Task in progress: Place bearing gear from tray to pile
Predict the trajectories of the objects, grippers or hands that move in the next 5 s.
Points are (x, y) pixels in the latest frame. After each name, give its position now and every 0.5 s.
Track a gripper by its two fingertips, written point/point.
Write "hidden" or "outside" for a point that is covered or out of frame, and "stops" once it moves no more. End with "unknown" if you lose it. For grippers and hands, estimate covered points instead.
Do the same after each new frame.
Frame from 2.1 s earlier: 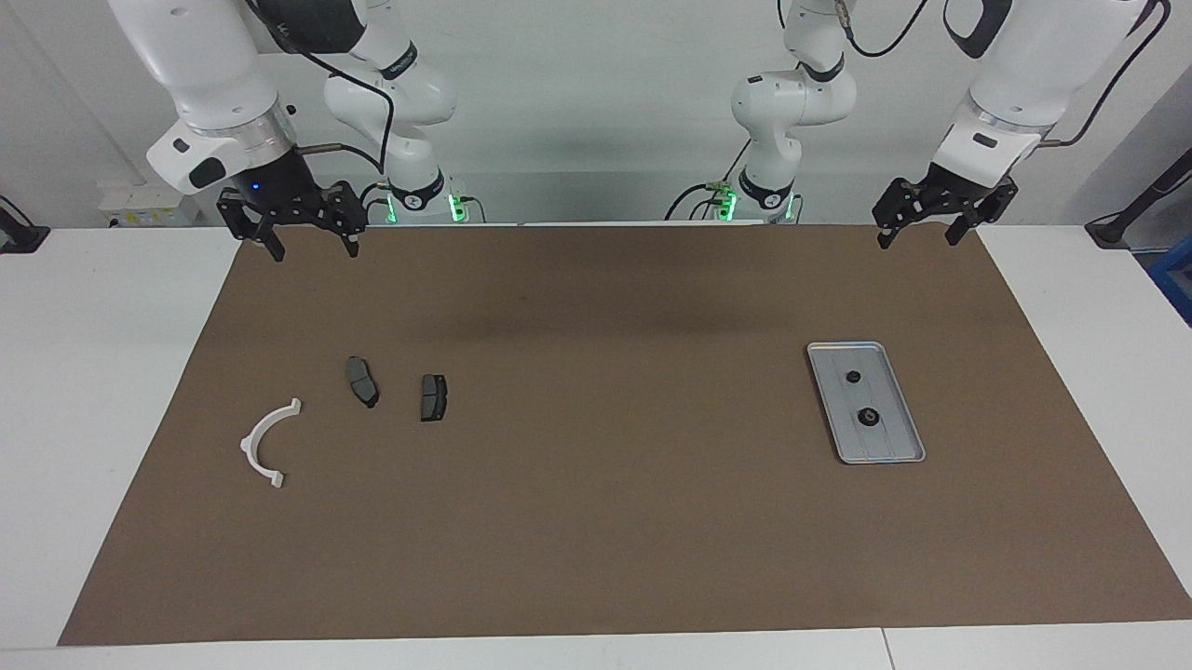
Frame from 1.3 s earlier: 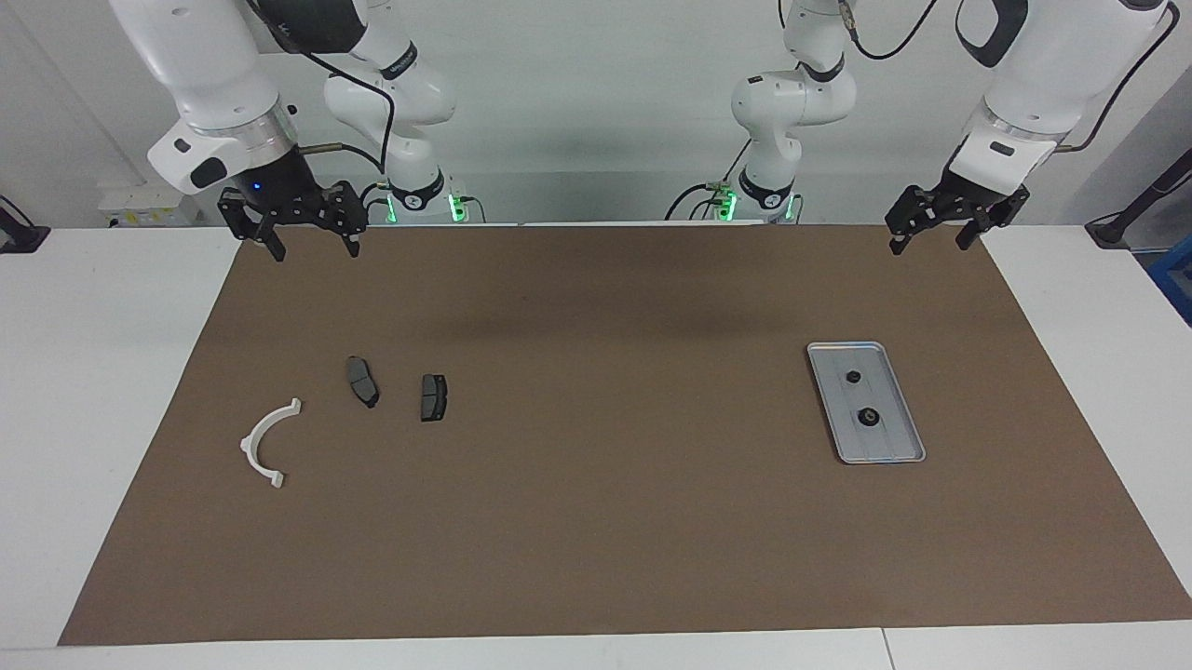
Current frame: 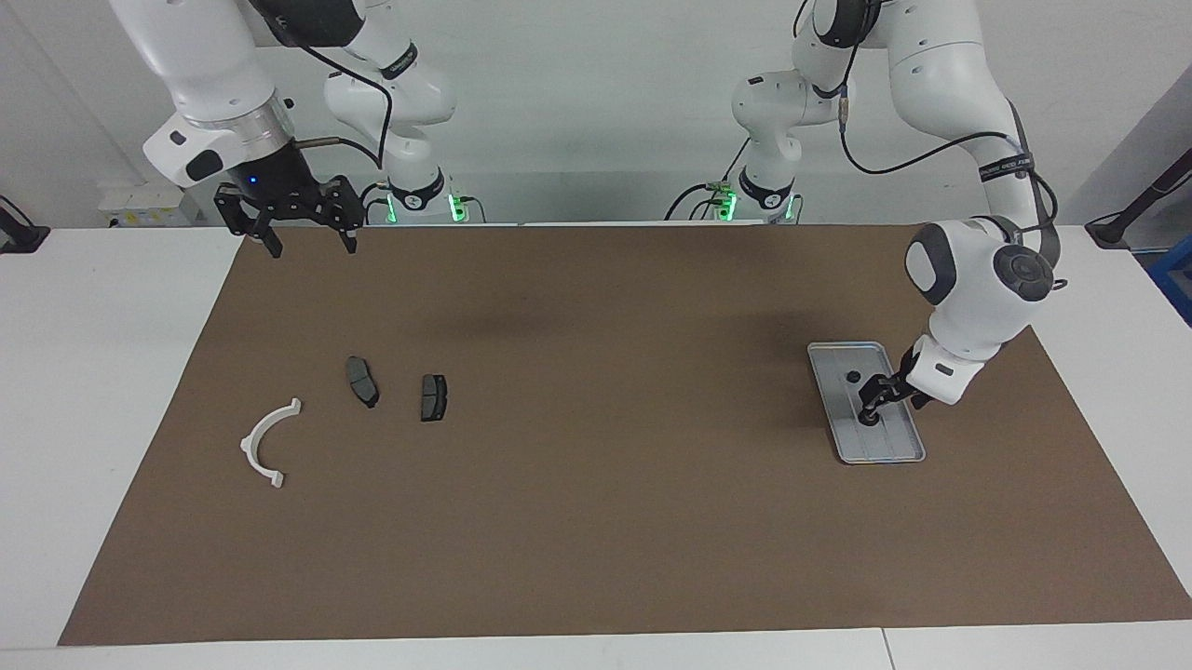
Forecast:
larger black bearing gear: (868, 415) (868, 415) (868, 415) (840, 413) (720, 403) (629, 400) stops
robot's left gripper: (872, 412)/(917, 405) (860, 415)/(894, 409) (857, 416)/(883, 411) (851, 410)/(867, 404) (687, 397)/(702, 388) (626, 406)/(641, 398) (615, 412)/(636, 400) (720, 386)/(765, 367) (847, 373)/(887, 368) (844, 377)/(874, 373) (844, 376)/(868, 373)
robot's right gripper: (280, 252)/(350, 248) (281, 250)/(351, 245) (283, 250)/(352, 245) (285, 251)/(354, 245) (286, 248)/(355, 243) (298, 250)/(366, 244) (361, 272)/(425, 269) (410, 290)/(468, 294) (517, 324)/(570, 336) (585, 370)/(630, 385) (604, 408)/(647, 423)

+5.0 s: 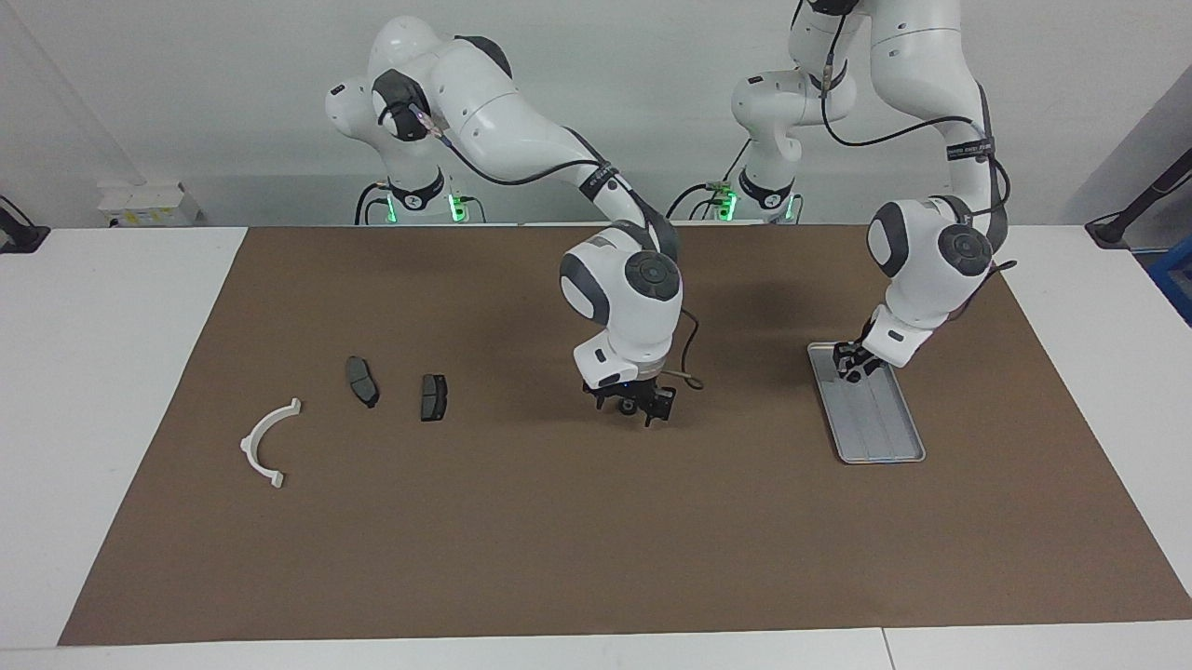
larger black bearing gear: (628, 406) (628, 406) (628, 406) (628, 406) (628, 406) (631, 407) (613, 408) (463, 412) (358, 448) (361, 486) (367, 493)
smaller black bearing gear: (853, 376) (853, 376) (853, 376) (853, 376) (859, 369) (869, 353) (847, 344) (742, 346) (643, 376) (621, 402) (629, 405)
robot's left gripper: (844, 376)/(869, 373) (844, 377)/(865, 374) (844, 377)/(863, 375) (843, 377)/(861, 375) (848, 376)/(859, 374) (869, 351)/(881, 349) (853, 343)/(865, 340) (750, 351)/(762, 346) (614, 385)/(625, 380) (621, 407)/(632, 401) (622, 412)/(645, 399)
robot's right gripper: (603, 407)/(647, 423) (604, 404)/(652, 421) (602, 402)/(645, 418) (613, 402)/(648, 414) (618, 406)/(647, 416) (627, 412)/(646, 418) (616, 409)/(634, 415) (462, 405)/(485, 405) (340, 457)/(364, 453) (353, 497)/(375, 493) (354, 501)/(385, 495)

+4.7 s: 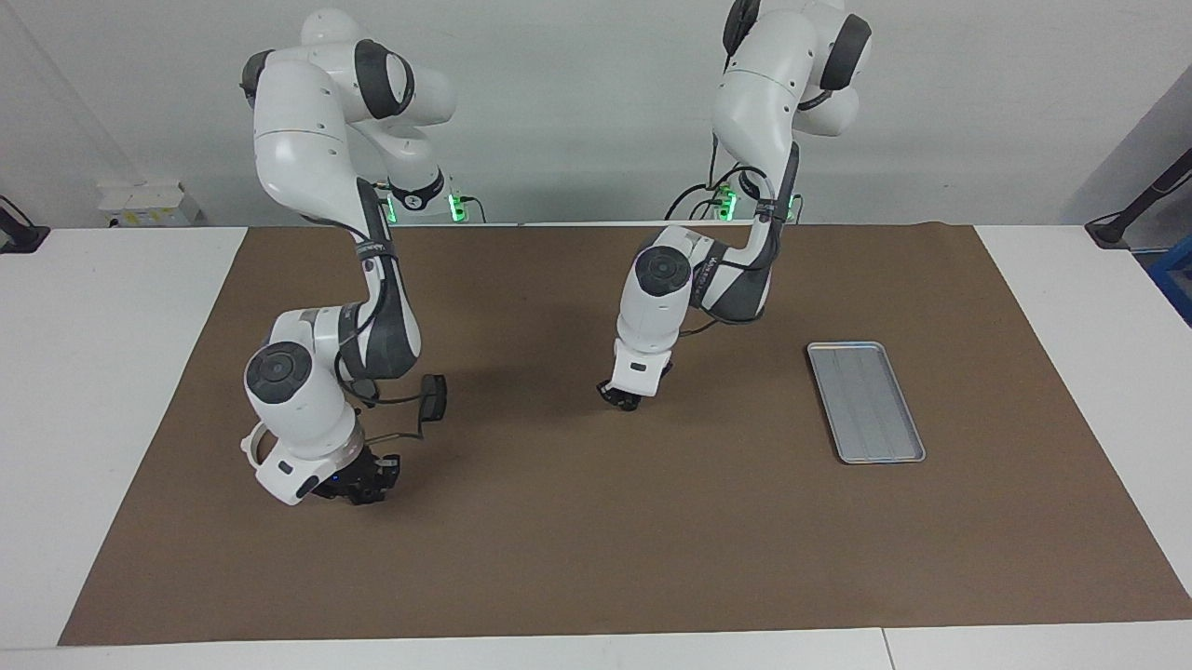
smaller black bearing gear: (626, 404) (631, 406) (631, 406) (631, 406) (631, 406) (631, 406) (631, 406) (631, 406) (549, 430) (462, 466) (425, 490)
robot's left gripper: (623, 408)/(633, 402) (630, 406)/(665, 385) (816, 345)/(863, 324) (874, 300)/(923, 284) (876, 299)/(926, 285) (889, 280)/(942, 270) stops
robot's right gripper: (358, 501)/(379, 497) (351, 490)/(399, 481) (474, 396)/(533, 402) (599, 372)/(649, 387) (608, 389)/(657, 403) (611, 394)/(659, 408) (611, 398)/(654, 410) (628, 405)/(641, 408) (601, 408)/(613, 412) (439, 471)/(453, 471) (414, 492)/(428, 491)

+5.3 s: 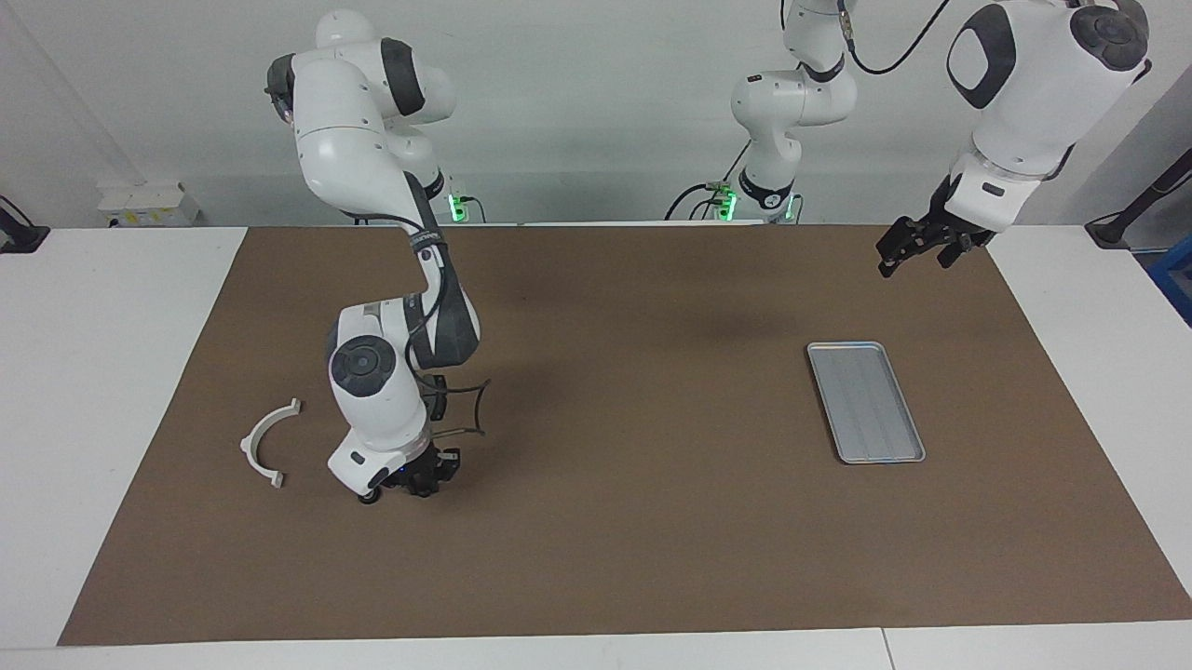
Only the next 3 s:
robot's right gripper: (414, 490)/(435, 488) (390, 488)/(447, 482) (372, 486)/(431, 480) (312, 372)/(379, 370) (288, 242)/(357, 240) (290, 241)/(357, 240) (285, 250)/(354, 248)

